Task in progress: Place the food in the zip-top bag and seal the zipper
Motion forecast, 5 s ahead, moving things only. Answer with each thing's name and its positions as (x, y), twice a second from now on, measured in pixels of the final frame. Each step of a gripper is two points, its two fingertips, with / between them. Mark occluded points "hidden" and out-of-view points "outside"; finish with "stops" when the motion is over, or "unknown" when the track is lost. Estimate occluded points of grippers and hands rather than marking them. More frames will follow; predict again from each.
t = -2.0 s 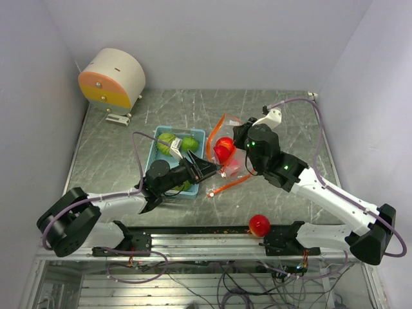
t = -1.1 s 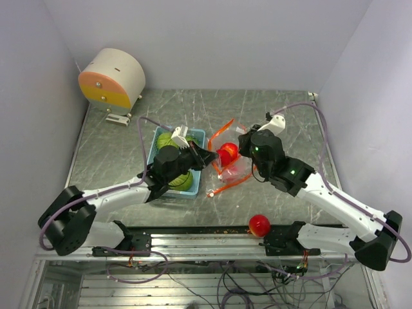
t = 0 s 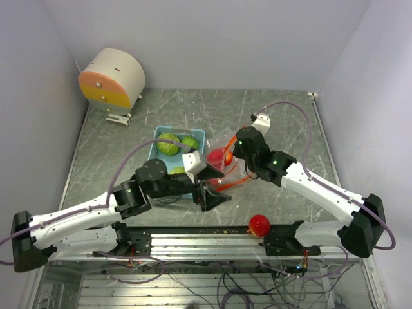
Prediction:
red apple: (259, 225) (260, 226) (260, 226) (261, 227) (263, 228) (261, 224) (240, 183) (225, 165) (228, 156) (227, 155) (223, 152)
red-orange apple: (225, 158) (225, 157) (225, 156) (226, 156) (227, 156) (227, 156) (228, 155) (225, 153) (226, 160) (227, 164) (227, 167)
red apple: (216, 158) (216, 157) (215, 157) (217, 157) (217, 157) (217, 157) (216, 157) (217, 161) hidden hidden (218, 167)
robot's left gripper: (224, 174)/(231, 197) (243, 207)/(253, 231) (254, 207)/(265, 230) (261, 213)/(271, 235) (260, 218)/(270, 238) (258, 214)/(268, 233) (239, 172)/(255, 192) (217, 155)/(236, 171) (220, 147)/(239, 161) (221, 145)/(242, 159) (207, 141)/(227, 157)

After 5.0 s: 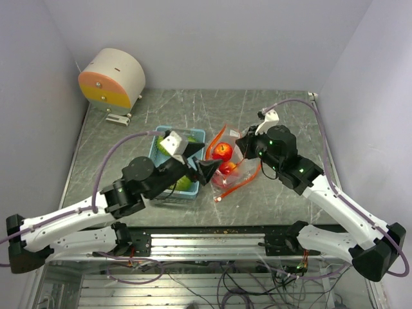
clear zip-top bag with orange zipper: (226, 157) (229, 155) (230, 155) (230, 156) (229, 159) (224, 170) (217, 186) (210, 199) (209, 201) (207, 201) (206, 194)
clear zip-top bag with orange zipper: (231, 168) (231, 168) (231, 168) (231, 168) (231, 170) (230, 175) stops
red apple: (223, 152) (224, 147) (224, 146) (222, 146) (222, 152) (223, 170) (218, 187) (205, 210) (206, 209) (202, 205) (199, 194)
red-orange apple: (227, 167) (235, 166) (236, 166) (235, 166) (233, 163) (228, 166) (224, 184) (223, 207) (227, 204) (225, 205) (222, 200)
red apple: (218, 167) (221, 162) (222, 161) (222, 161) (224, 166) (224, 182) (214, 195) (203, 205) (209, 199) (209, 202) (206, 200)
red apple: (220, 178) (225, 175) (227, 175) (228, 175) (227, 179) (219, 190) (204, 204) (188, 215) (191, 215) (184, 211) (179, 201)
robot's left gripper: (205, 144)/(223, 160) (212, 173)/(227, 185) (225, 181)/(241, 194) (230, 173)/(246, 181) (234, 176)/(234, 176) (213, 174)/(213, 175) (214, 186)/(214, 187) (200, 191)/(201, 192) (201, 190)/(201, 190) (195, 176)/(202, 196) (178, 165)/(189, 192)
robot's right gripper: (237, 140)/(237, 140) (231, 136)/(231, 136) (231, 135)/(231, 135) (228, 137)/(228, 137) (228, 138)/(228, 138) (242, 142)/(256, 138) (211, 173)/(214, 154) (211, 196)/(205, 174) (203, 196)/(198, 180) (203, 191)/(203, 191) (203, 179)/(203, 179)

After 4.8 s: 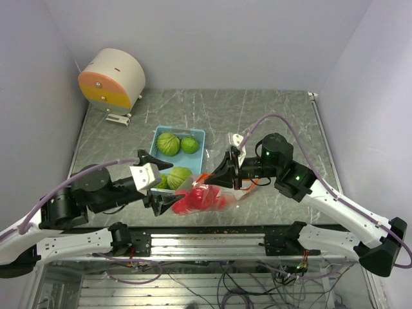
clear zip-top bag with orange zipper: (207, 195) (203, 191) (203, 191) (203, 191) (197, 190) (200, 195) (203, 201) (201, 206) (200, 206) (197, 207) (189, 207)
red apple: (202, 196) (194, 190) (192, 190) (192, 191) (192, 190) (194, 197) (195, 205) (195, 208) (193, 208) (190, 208) (182, 208)
red-orange apple: (224, 201) (217, 198) (215, 198) (215, 198) (208, 193) (209, 201) (210, 208) (213, 214) (210, 214) (207, 214) (200, 214)
red apple: (207, 200) (203, 198) (203, 198) (203, 198) (199, 195) (200, 201) (200, 208) (201, 210) (198, 210) (195, 210) (185, 211)
red apple: (182, 202) (172, 200) (170, 200) (171, 201) (174, 204) (175, 209) (176, 213) (177, 218) (174, 218) (172, 218) (163, 219)
robot's left gripper: (174, 164)/(186, 193) (188, 166)/(200, 190) (185, 158)/(199, 180) (195, 169)/(196, 171) (190, 171)/(191, 172) (194, 186)/(195, 188) (195, 189)/(196, 191) (194, 190)/(194, 192) (193, 190)/(194, 192) (191, 190)/(191, 192) (182, 190)/(182, 192)
robot's right gripper: (204, 181)/(204, 181) (200, 174)/(200, 174) (200, 174)/(200, 174) (200, 174)/(200, 174) (204, 174)/(206, 163) (203, 184)/(200, 168) (193, 193)/(189, 183) (187, 187)/(186, 184) (187, 188)/(186, 183) (186, 185)/(186, 185) (194, 180)/(194, 180)

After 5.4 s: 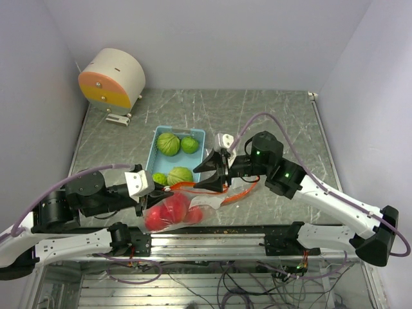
clear zip-top bag with orange zipper: (182, 207) (185, 209) (187, 210) (186, 209) (184, 210) (180, 215) (183, 215) (187, 214) (191, 213) (194, 213) (195, 213)
red apple: (175, 207) (177, 210) (178, 212) (177, 211) (176, 212) (173, 210) (176, 209) (180, 209) (183, 207) (186, 206) (187, 206)
red-orange apple: (194, 214) (195, 217) (196, 218) (195, 217) (193, 218) (188, 226) (199, 217) (205, 214) (208, 214) stops
red apple: (176, 211) (180, 213) (182, 214) (180, 213) (179, 214) (180, 222) (184, 226) (190, 227) (193, 226) stops
red apple: (156, 219) (159, 221) (160, 222) (159, 222) (158, 223) (156, 226) (158, 223) (163, 224) (166, 222) (168, 218) (170, 218)
robot's left gripper: (174, 190)/(174, 192) (180, 193)/(180, 195) (181, 194)/(181, 196) (180, 194)/(180, 195) (177, 194)/(178, 195) (170, 193)/(170, 194) (174, 193)/(176, 204) (187, 201)/(187, 204) (184, 199)/(184, 200) (179, 183)/(187, 210) (179, 182)/(186, 211)
robot's right gripper: (193, 184)/(193, 172) (184, 186)/(181, 172) (180, 192)/(176, 179) (174, 190)/(173, 189) (174, 189)/(174, 189) (180, 191)/(180, 191) (181, 191)/(181, 191) (181, 190)/(181, 190) (184, 188)/(184, 188) stops

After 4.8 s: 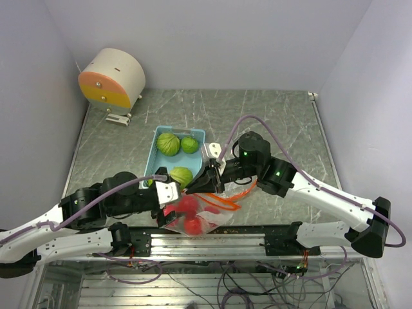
clear zip-top bag with orange zipper: (196, 213) (193, 213) (187, 211) (179, 208) (162, 204) (159, 198) (150, 177) (134, 185) (118, 195) (109, 205) (109, 205)
red apple: (187, 205) (187, 208) (180, 207) (169, 204) (155, 197) (151, 196) (138, 179) (126, 179) (113, 182) (103, 196) (102, 194)
red-orange apple: (210, 216) (211, 214) (204, 212) (193, 209) (181, 201) (177, 195) (164, 179) (145, 186) (126, 194) (122, 196) (122, 196)
red apple: (193, 225) (197, 226) (190, 224) (179, 221) (166, 214) (165, 212) (152, 197) (143, 203) (134, 210) (131, 217) (131, 217)
red apple: (169, 216) (170, 222) (162, 221) (151, 218) (136, 214) (133, 214) (119, 196) (116, 197) (113, 201) (108, 214) hidden
robot's left gripper: (181, 184)/(187, 212) (187, 187)/(190, 201) (189, 193)/(189, 193) (175, 189)/(175, 190) (153, 179)/(153, 180) (142, 173)/(142, 173) (134, 153)/(135, 153) (97, 130)/(97, 130) (89, 144)/(114, 140) (103, 142)/(134, 143) (171, 153)/(194, 168)
robot's right gripper: (185, 189)/(185, 189) (186, 190)/(186, 190) (187, 189)/(187, 189) (191, 186)/(191, 186) (199, 182)/(199, 182) (204, 170)/(204, 170) (204, 166)/(217, 144) (213, 148)/(233, 140) (219, 157)/(238, 153) (223, 167)/(243, 166) (232, 184)/(251, 186)

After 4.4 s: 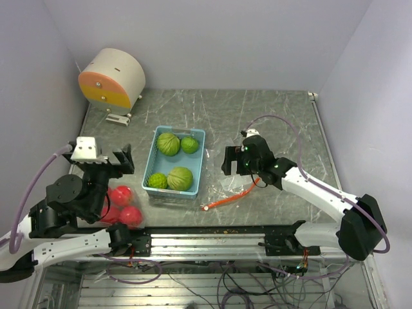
clear zip-top bag with orange zipper: (229, 176) (229, 176) (228, 176) (228, 165) (228, 148) (225, 143) (226, 143) (227, 143) (225, 141) (223, 142) (221, 142)
robot's left gripper: (99, 142)/(130, 143) (170, 152)/(194, 167) (174, 156)/(196, 171) (182, 159)/(202, 176) (207, 162)/(224, 183) (219, 160)/(234, 180) (218, 159)/(233, 176) (223, 167)/(224, 168) (218, 165)/(218, 165) (218, 165)/(219, 166) (216, 162)/(217, 163)
robot's right gripper: (223, 167)/(243, 165) (231, 184)/(251, 186) (232, 185)/(248, 189) (246, 175)/(246, 175) (241, 150)/(241, 150) (239, 152)/(239, 152) (239, 152)/(239, 152) (238, 153)/(246, 152) (238, 148)/(246, 146) (226, 150)/(232, 148) (222, 153)/(228, 151)

